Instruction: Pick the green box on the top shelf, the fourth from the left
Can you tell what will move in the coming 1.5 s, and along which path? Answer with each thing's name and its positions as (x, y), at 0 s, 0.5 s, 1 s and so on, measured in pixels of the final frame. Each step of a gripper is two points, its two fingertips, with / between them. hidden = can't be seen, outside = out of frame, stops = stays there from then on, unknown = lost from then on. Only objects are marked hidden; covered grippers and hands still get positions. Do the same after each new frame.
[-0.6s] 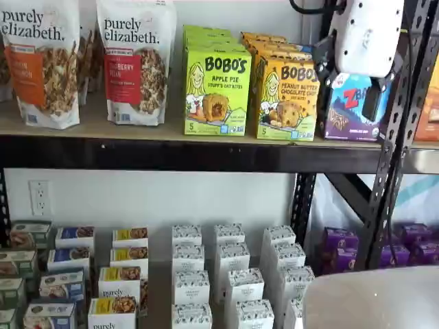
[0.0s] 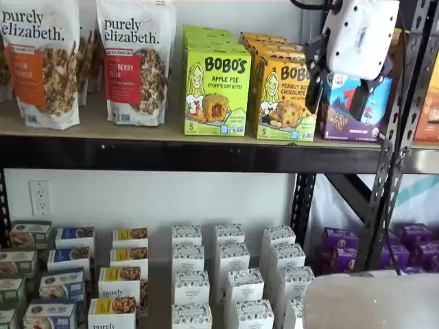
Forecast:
white gripper with black fingers: (311, 112)/(357, 120) (295, 105)/(339, 112) (275, 87)/(317, 95) (254, 72)/(294, 82)

